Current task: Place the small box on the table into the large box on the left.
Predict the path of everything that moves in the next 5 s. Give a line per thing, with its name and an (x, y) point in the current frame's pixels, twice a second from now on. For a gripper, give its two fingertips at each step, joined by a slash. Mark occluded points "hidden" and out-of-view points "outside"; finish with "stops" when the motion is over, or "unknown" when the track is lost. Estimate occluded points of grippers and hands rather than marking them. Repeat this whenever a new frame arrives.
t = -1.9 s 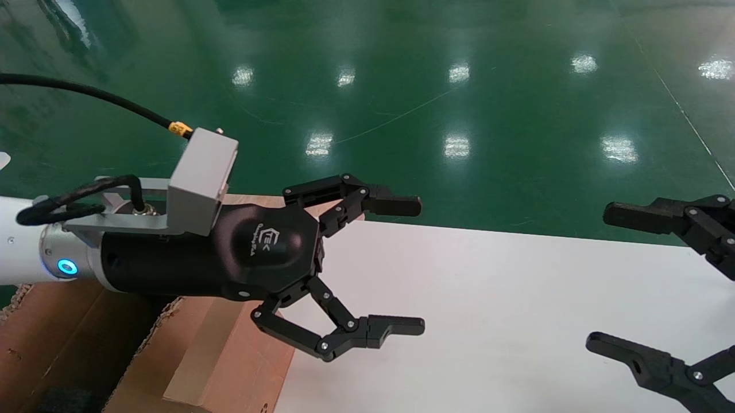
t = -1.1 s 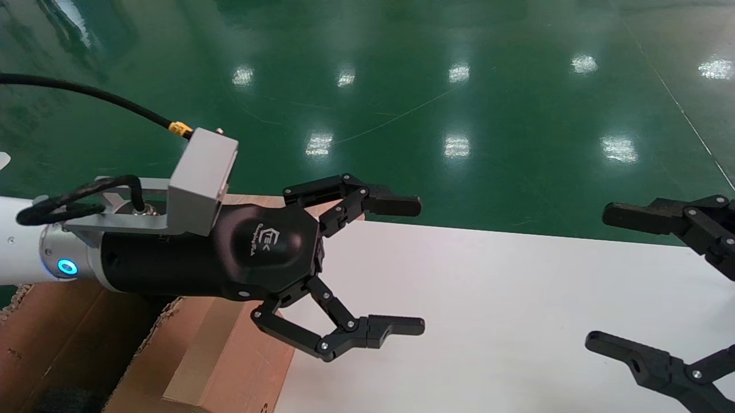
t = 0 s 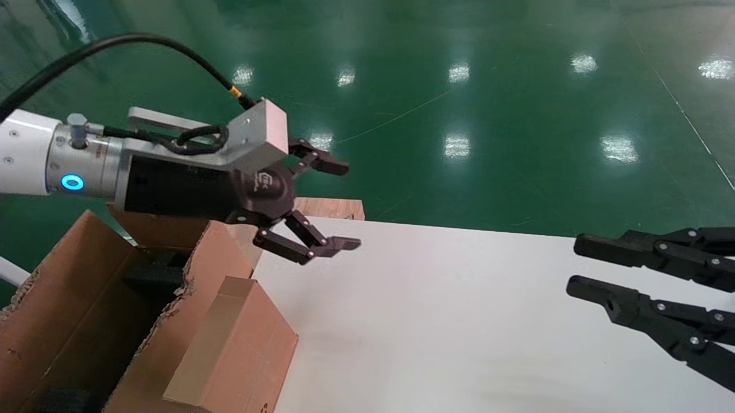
left gripper: (348, 169)/(359, 243) (317, 220)/(332, 267) (286, 271)/(305, 290) (263, 291)/(287, 299) (244, 291)/(275, 298) (226, 291)/(263, 297) (213, 309)/(252, 316) (200, 332)/(242, 340) (195, 343)/(235, 352) (200, 338)/(233, 346) (204, 333)/(232, 341)
right gripper: (575, 244)/(567, 286) (575, 251)/(569, 278) (575, 258)/(571, 271) (575, 260)/(572, 268) (575, 260)/(572, 268) (575, 260)/(572, 268) (575, 258)/(571, 270) (574, 255)/(570, 272) (579, 247)/(572, 283) (590, 230)/(578, 309) (602, 213)/(585, 335)

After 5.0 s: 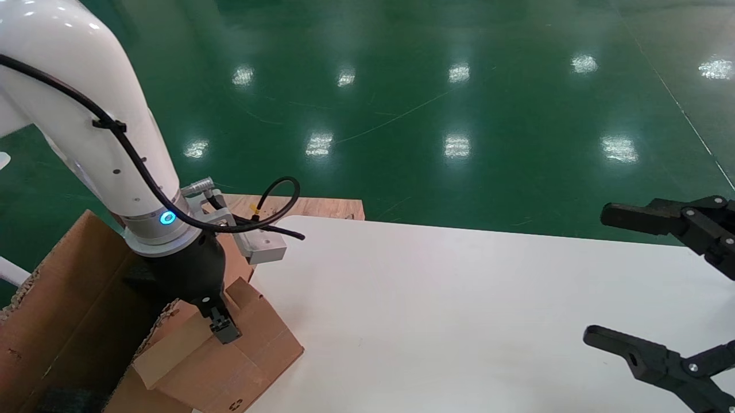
small brown cardboard box: (218, 353) (253, 257) (195, 130) (139, 179) (82, 228) (51, 283) (60, 322) (73, 319) (87, 309) (84, 304) (65, 316)
left gripper: (204, 333)/(232, 341) (230, 243)/(257, 250) (171, 117)/(197, 120) (105, 163)/(130, 166) (39, 209)/(63, 212) (5, 261)/(31, 265) (34, 295)/(63, 299) (73, 287)/(100, 292) (90, 280)/(117, 285) (91, 275)/(118, 279) (70, 284)/(100, 288)

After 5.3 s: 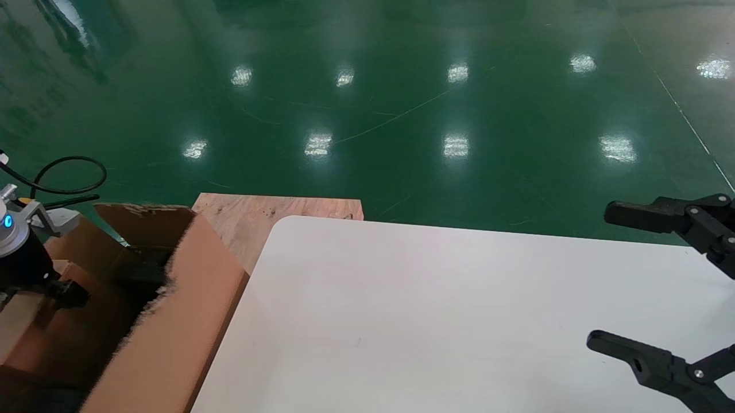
small brown cardboard box: (55, 330) (55, 332) (55, 333) (60, 334) (99, 346) (124, 353) stops
left gripper: (53, 297)/(85, 301) (53, 301)/(84, 304) (53, 304)/(84, 307) (54, 305)/(85, 308) (35, 309)/(81, 313) (56, 285)/(106, 291) (127, 261)/(170, 274) (209, 253)/(245, 274) (291, 245)/(321, 273) (344, 234)/(366, 284) (378, 220)/(391, 303)

